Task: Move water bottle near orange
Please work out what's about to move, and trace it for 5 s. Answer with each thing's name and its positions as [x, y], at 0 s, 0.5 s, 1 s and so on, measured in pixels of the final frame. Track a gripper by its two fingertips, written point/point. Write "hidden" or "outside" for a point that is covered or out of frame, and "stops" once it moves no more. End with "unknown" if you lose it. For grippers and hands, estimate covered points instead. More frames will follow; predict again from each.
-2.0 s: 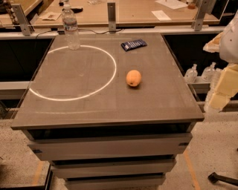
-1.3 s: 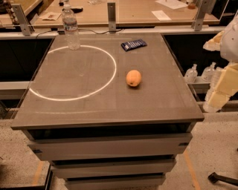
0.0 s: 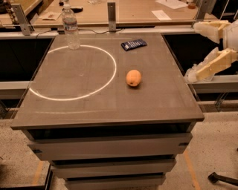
robot gripper: [188, 78]/[195, 27] [178, 67]/[187, 20] [162, 57]/[180, 24] [146, 49]/[170, 27] [132, 43]/[155, 21] [115, 39]/[142, 16] [95, 35]/[131, 12] [87, 26]/[123, 9] [78, 24]/[111, 8] [70, 24]/[99, 8] [61, 26]/[85, 5]

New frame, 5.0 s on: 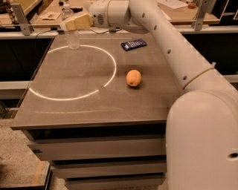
robot gripper: [61, 26]/[85, 5] [61, 25]/[85, 8] [61, 25]/[88, 10] [60, 26]/[83, 11] [58, 27]/[80, 12] [57, 27]/[78, 13] [57, 27]/[76, 14] [54, 28]/[73, 14] [53, 30]/[71, 16] [54, 28]/[70, 17] [55, 25]/[68, 19]

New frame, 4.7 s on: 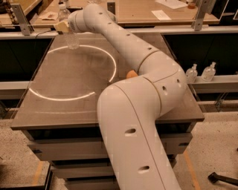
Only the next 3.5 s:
clear plastic water bottle: [68, 28] [67, 27] [70, 23] [78, 20] [91, 27] [101, 33] [110, 39] [113, 40]
robot gripper: [55, 26]/[68, 19] [56, 25]/[67, 19] [60, 20]/[71, 14] [68, 18]/[80, 13] [82, 24]/[94, 20] [91, 30]/[104, 25] [100, 35]/[113, 30] [102, 36]/[116, 30]

